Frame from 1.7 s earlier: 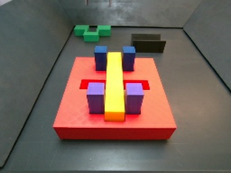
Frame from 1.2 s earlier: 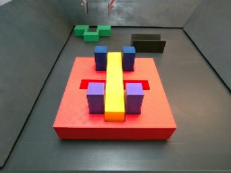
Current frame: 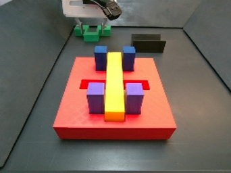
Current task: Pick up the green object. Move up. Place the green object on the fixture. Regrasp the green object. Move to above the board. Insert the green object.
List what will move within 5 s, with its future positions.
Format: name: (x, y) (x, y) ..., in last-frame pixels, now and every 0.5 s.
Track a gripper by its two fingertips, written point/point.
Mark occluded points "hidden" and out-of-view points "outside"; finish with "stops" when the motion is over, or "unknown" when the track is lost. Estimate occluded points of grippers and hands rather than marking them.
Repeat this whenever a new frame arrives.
green arch-shaped block: (92, 33) (92, 33) (92, 33) (92, 33) (93, 33) (93, 34) (95, 33) (94, 26) (98, 21) (107, 19) (116, 16)
gripper: (102, 33)/(82, 32) (102, 34)/(82, 33) (101, 36)/(82, 35) (101, 37)/(82, 36) (96, 36)/(87, 36) (96, 37)/(88, 37) (97, 37)/(89, 37) (97, 28)/(88, 28) (103, 24)/(93, 24) (113, 17)/(104, 17) (121, 16)/(112, 16)

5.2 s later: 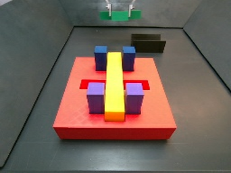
green arch-shaped block: (120, 16) (131, 16) (140, 17) (148, 23) (152, 30) (152, 33) (152, 34) (151, 34) (151, 35) (150, 36) (149, 36)
gripper: (125, 15)/(115, 15) (136, 14)/(125, 14) (146, 14)/(135, 15) (154, 18)/(143, 19) (161, 30)/(151, 30) (161, 30)/(150, 31) (160, 31)/(149, 32) (159, 32)/(148, 32) (158, 34)/(147, 34) (157, 34)/(146, 35) (164, 34)/(140, 34)

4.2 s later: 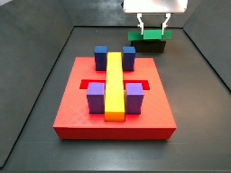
gripper: (157, 34)/(147, 34) (161, 34)/(142, 35) (166, 30)/(142, 31) (172, 9)/(147, 13) (176, 1)/(150, 8) (179, 0)/(153, 7) outside/(153, 4) (182, 2)/(156, 3) (177, 3)/(151, 4) (173, 14)/(148, 13) (173, 23)/(148, 21)

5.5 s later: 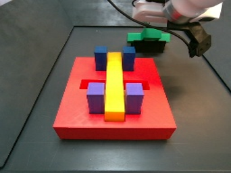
green arch-shaped block: (149, 36) (149, 36) (149, 36) (149, 36) (149, 36) (150, 35) (150, 34) (150, 33) (153, 26) hidden hidden
gripper: (169, 27)/(145, 25) (163, 31)/(140, 29) (163, 36)/(140, 34) (163, 37)/(140, 36) (163, 36)/(141, 34) (157, 35)/(147, 34) (156, 35)/(146, 34) (157, 33)/(147, 32) (160, 30)/(149, 29) outside outside

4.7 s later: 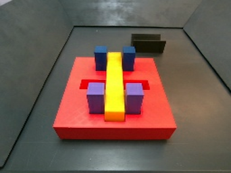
green arch-shaped block: hidden hidden hidden hidden (118, 0) (127, 7) (130, 32) (119, 49) (115, 56) (114, 62) (115, 65)
gripper: outside outside outside outside outside outside (141, 18)/(121, 18) (127, 37)/(107, 37) (124, 44)/(105, 44) (123, 50)/(105, 50) (122, 58)/(104, 58)

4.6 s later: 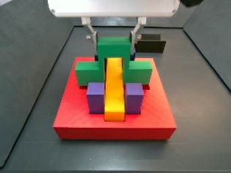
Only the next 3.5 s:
green arch-shaped block: (114, 64) (115, 65) (116, 67) (116, 69) (116, 70) (115, 73) (116, 78) (116, 82)
gripper: (123, 52)/(104, 52) (122, 58)/(104, 58) (125, 56)/(107, 57) (125, 58)/(107, 58) (124, 60)/(106, 60) (125, 63)/(107, 63) (125, 73)/(108, 72) (124, 75)/(108, 74)

